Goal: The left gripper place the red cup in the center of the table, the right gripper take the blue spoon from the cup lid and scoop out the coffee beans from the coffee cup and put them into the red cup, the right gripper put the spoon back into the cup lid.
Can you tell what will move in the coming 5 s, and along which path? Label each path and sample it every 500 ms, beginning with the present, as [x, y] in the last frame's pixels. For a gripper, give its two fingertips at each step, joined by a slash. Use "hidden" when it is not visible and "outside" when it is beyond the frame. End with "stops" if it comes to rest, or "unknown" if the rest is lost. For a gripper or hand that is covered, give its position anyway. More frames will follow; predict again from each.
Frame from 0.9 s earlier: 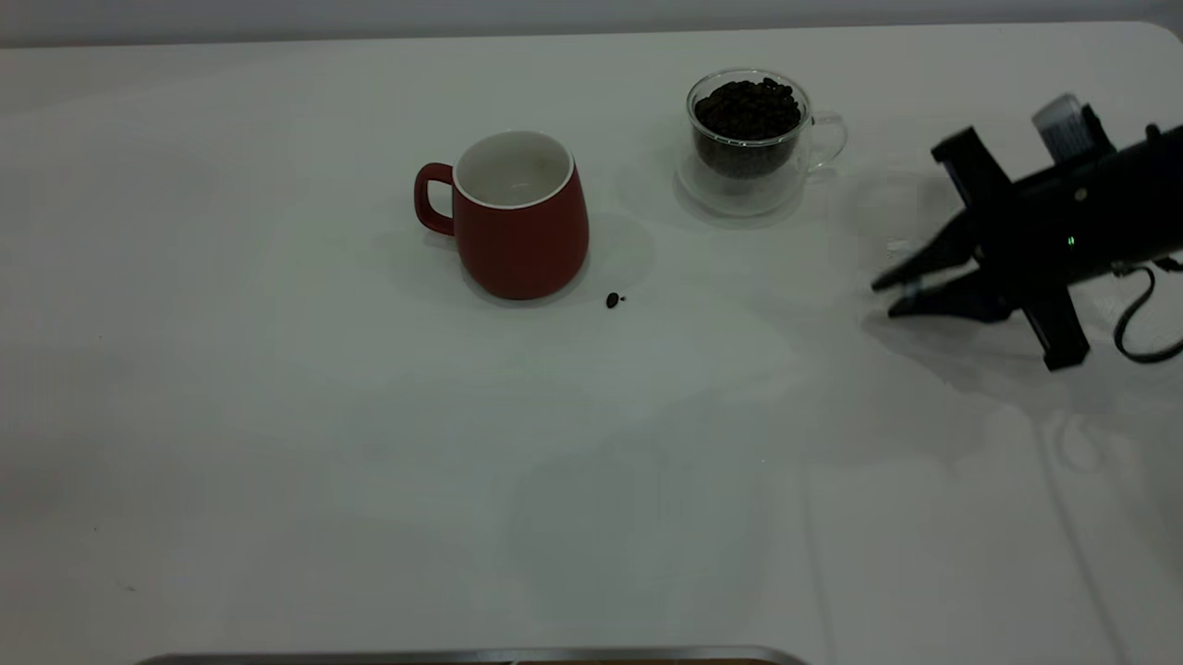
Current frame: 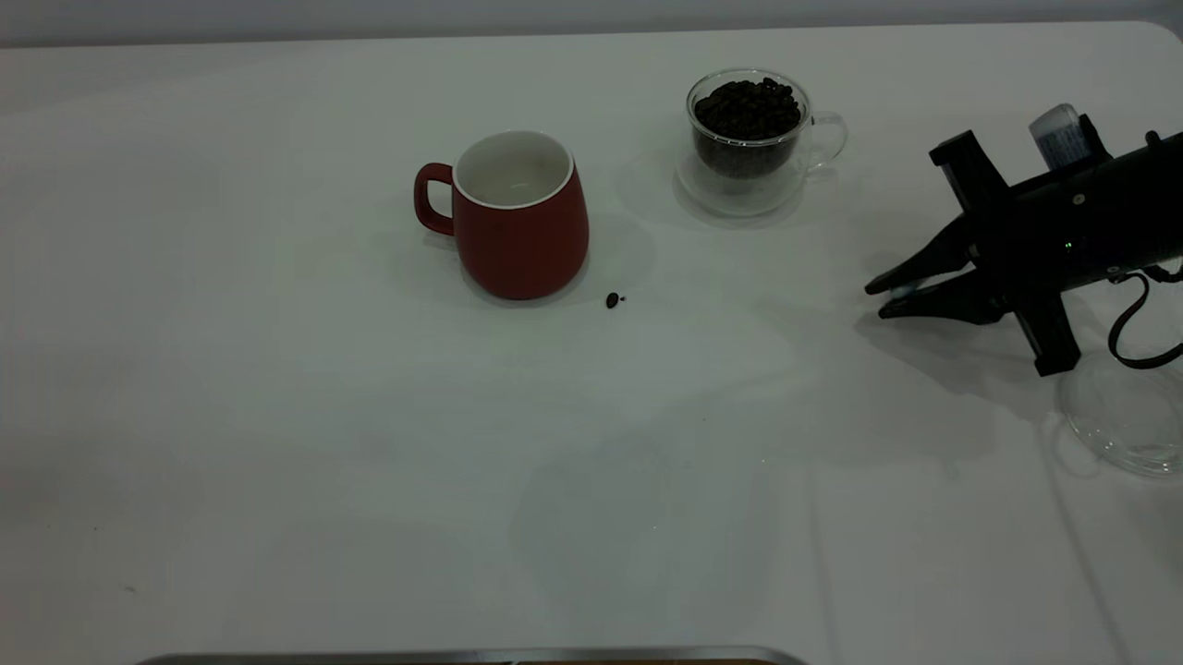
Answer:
metal spoon with light blue handle: [943, 264] [926, 247] [919, 235] [888, 258] [859, 203] [882, 209] [872, 261] [857, 276] [848, 275] [854, 262] [866, 259]
robot's right gripper: [958, 276]/[965, 290] [942, 260]/[948, 274] [930, 248]/[937, 262] [895, 257]/[902, 271] [864, 243]/[869, 258] [900, 232]/[903, 251] [868, 268]/[871, 287] [850, 265]/[852, 282] [841, 272]/[843, 289] [839, 255]/[841, 271] [851, 251]/[852, 267]

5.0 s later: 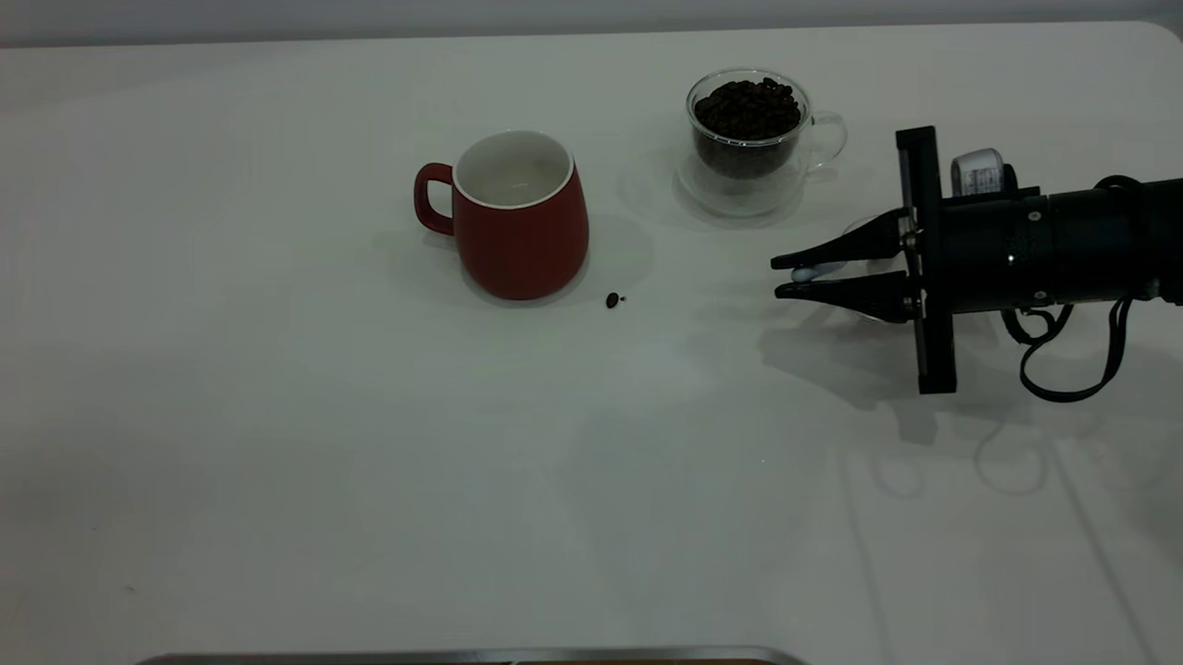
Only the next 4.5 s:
metal spoon with light blue handle: [867, 259] [887, 252] [895, 259] [878, 259] [862, 259] stops
robot's right gripper: [852, 250]/[854, 267] [873, 244]/[874, 261] [872, 239]/[874, 266] [872, 235]/[874, 269] [853, 142]/[858, 179] outside outside outside outside outside

